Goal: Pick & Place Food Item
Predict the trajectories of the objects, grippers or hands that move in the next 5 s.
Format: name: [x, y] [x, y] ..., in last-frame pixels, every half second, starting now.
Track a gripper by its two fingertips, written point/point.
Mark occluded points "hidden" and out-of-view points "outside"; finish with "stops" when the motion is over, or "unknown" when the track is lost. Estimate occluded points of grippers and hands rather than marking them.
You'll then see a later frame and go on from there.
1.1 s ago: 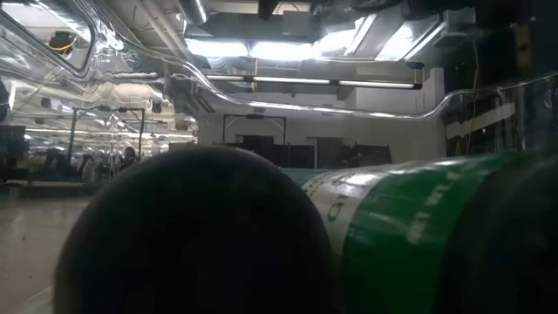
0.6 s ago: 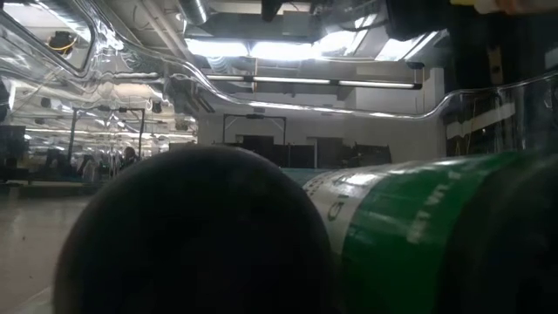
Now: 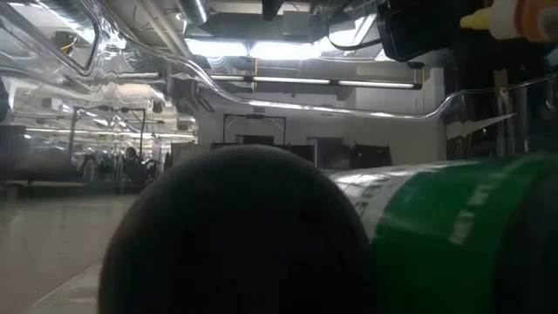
dark round object: [237, 279] [135, 279] [136, 281] [136, 281] [136, 282] [137, 282] stops
green-labeled spice bottle: [455, 248] [413, 239] stops
robot's left gripper: outside outside outside outside outside outside outside outside outside [163, 30]/[150, 10] [168, 101]/[168, 90]
robot's right gripper: outside/[530, 37] outside/[525, 53] outside outside outside outside outside outside outside outside [546, 19]/[490, 44]

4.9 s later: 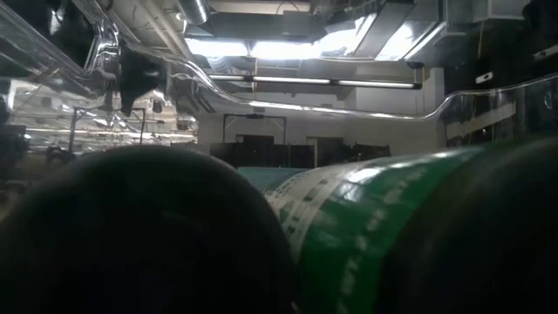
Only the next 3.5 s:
robot's left gripper: [170, 80]/[165, 65] [157, 134]/[160, 129] [152, 140]/[148, 130] [152, 132]/[147, 121] [151, 60]/[142, 42] stops
robot's right gripper: [555, 9]/[496, 39] [508, 63]/[466, 77] [480, 90]/[449, 98] [479, 89]/[449, 99] [484, 55]/[453, 68] [485, 44]/[455, 59] stops

